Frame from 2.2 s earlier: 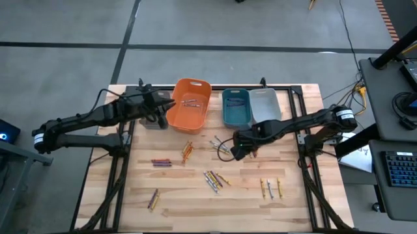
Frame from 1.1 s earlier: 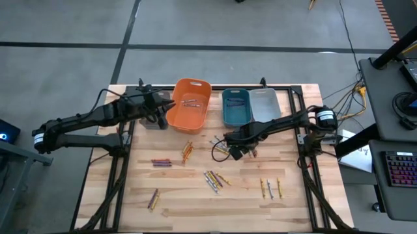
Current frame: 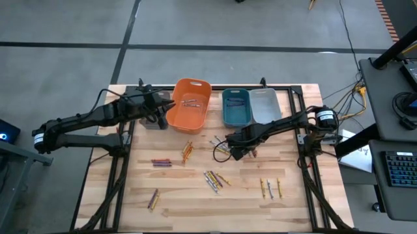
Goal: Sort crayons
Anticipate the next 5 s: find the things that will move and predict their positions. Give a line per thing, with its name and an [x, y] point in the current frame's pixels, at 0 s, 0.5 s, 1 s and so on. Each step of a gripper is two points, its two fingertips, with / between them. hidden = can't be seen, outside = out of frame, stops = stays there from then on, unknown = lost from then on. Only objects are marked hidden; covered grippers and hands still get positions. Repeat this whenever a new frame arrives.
yellow crayon: [248, 150] [249, 150] [247, 148] hidden hidden hidden [267, 102] [264, 105] [260, 110] [258, 110] [257, 110]
robot's left gripper: [174, 102]/[175, 104] [174, 102]/[175, 104] [174, 102]/[175, 104] [174, 102]/[175, 104] [174, 102]/[175, 104] [174, 102]/[175, 104] [174, 101]/[175, 103] [174, 101]/[175, 103] [173, 105]/[174, 107] [178, 124]/[178, 125] [165, 148]/[165, 150]
robot's right gripper: [244, 149]/[248, 146] [243, 150]/[247, 147] [243, 149]/[243, 148] [233, 139]/[233, 139] [231, 106]/[231, 106] [264, 96]/[264, 96] [266, 103]/[266, 103] [263, 103]/[265, 102] [258, 97]/[261, 96] [248, 97]/[250, 95] [234, 110]/[236, 108]

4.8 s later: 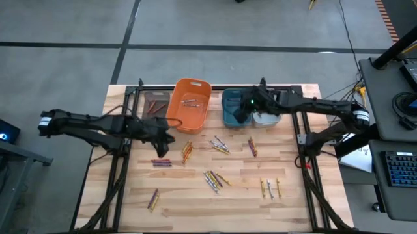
robot's left gripper: [174, 139]/[175, 141] [162, 153]/[162, 155] [164, 153]/[164, 157] [164, 154]/[164, 160] [164, 154]/[165, 160] [164, 154]/[164, 159] [165, 155]/[165, 155] [166, 149]/[166, 149] [162, 123]/[162, 123] [151, 105]/[151, 105] [152, 105]/[152, 105]
robot's right gripper: [239, 103]/[241, 101] [230, 115]/[232, 113] stops

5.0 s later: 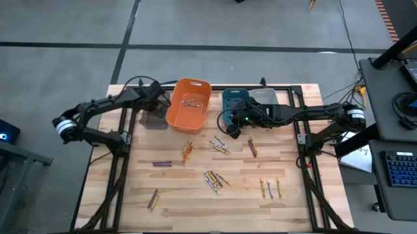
robot's left gripper: [152, 105]/[152, 105] [152, 103]/[153, 103] [151, 102]/[153, 103] [154, 99]/[157, 101] [166, 100]/[168, 103] [174, 101]/[176, 104] [177, 99]/[179, 103] [180, 97]/[181, 102] stops
robot's right gripper: [229, 117]/[230, 115] [229, 117]/[230, 115] [229, 117]/[230, 115] [229, 117]/[230, 115] [227, 126]/[228, 124] [225, 142]/[227, 140] [225, 158]/[227, 157] [242, 179]/[245, 178] [264, 192]/[267, 191] [272, 187]/[275, 186] [269, 187]/[272, 186]

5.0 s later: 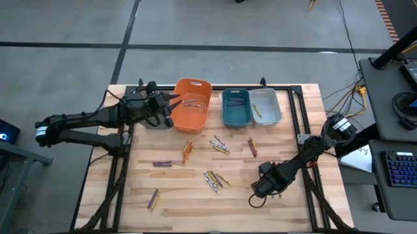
silver crayon: [270, 189] [271, 189] [270, 181] hidden hidden hidden [202, 99] [195, 99] [192, 102] [194, 105] [193, 106]
robot's left gripper: [180, 96]/[182, 100] [180, 96]/[182, 100] [182, 99]/[183, 103] [184, 104]/[185, 108] [185, 112]/[186, 116] [182, 111]/[183, 115] [174, 109]/[175, 113] stops
robot's right gripper: [269, 187]/[272, 186] [269, 186]/[270, 186] [268, 179]/[268, 179] [247, 149]/[248, 149] [229, 124]/[229, 124] [216, 106]/[216, 106] [199, 97]/[199, 97] [191, 95]/[191, 95] [189, 100]/[189, 100] [191, 105]/[191, 105] [191, 106]/[191, 103]

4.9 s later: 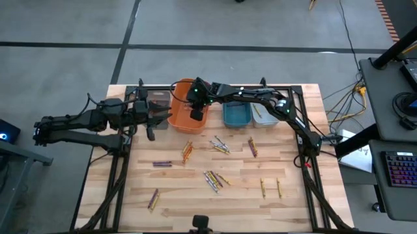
purple crayon: [162, 165] [162, 165] [162, 165] [162, 165] hidden hidden hidden hidden hidden hidden [182, 151]
robot's left gripper: [172, 109]/[173, 113] [175, 113]/[176, 118] [177, 125]/[178, 129] [174, 150]/[175, 154] [166, 167]/[166, 171] [164, 162]/[164, 167] [163, 163]/[163, 169] [163, 165]/[163, 171] [163, 168]/[163, 172] [165, 170]/[165, 170] [180, 155]/[180, 155]
robot's right gripper: [191, 106]/[191, 103] [192, 105]/[192, 101] [209, 112]/[209, 109] [221, 128]/[221, 125] [223, 142]/[223, 138] [224, 150]/[224, 147] [224, 149]/[224, 146] [224, 149]/[224, 146] [224, 149]/[224, 146] [228, 150]/[228, 148] [219, 153]/[219, 151]

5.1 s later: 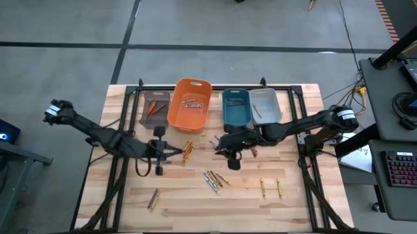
purple crayon: [182, 151] [196, 144] [202, 140] [205, 140] [203, 132] [202, 128] hidden hidden hidden hidden hidden
robot's left gripper: [182, 151]/[182, 151] [195, 143]/[195, 143] [202, 140]/[202, 140] [206, 139]/[206, 139] [203, 135]/[204, 139] [189, 127]/[190, 133] [179, 122]/[180, 129] [177, 118]/[180, 124] [173, 114]/[176, 120] stops
robot's right gripper: [215, 153]/[215, 151] [203, 146]/[203, 143] [202, 144]/[202, 138] [202, 141]/[202, 136] [202, 136]/[202, 136] [203, 120]/[203, 119] [222, 105]/[222, 104] [237, 104]/[237, 104] [238, 102]/[238, 102] [236, 98]/[236, 98] [237, 103]/[237, 102]

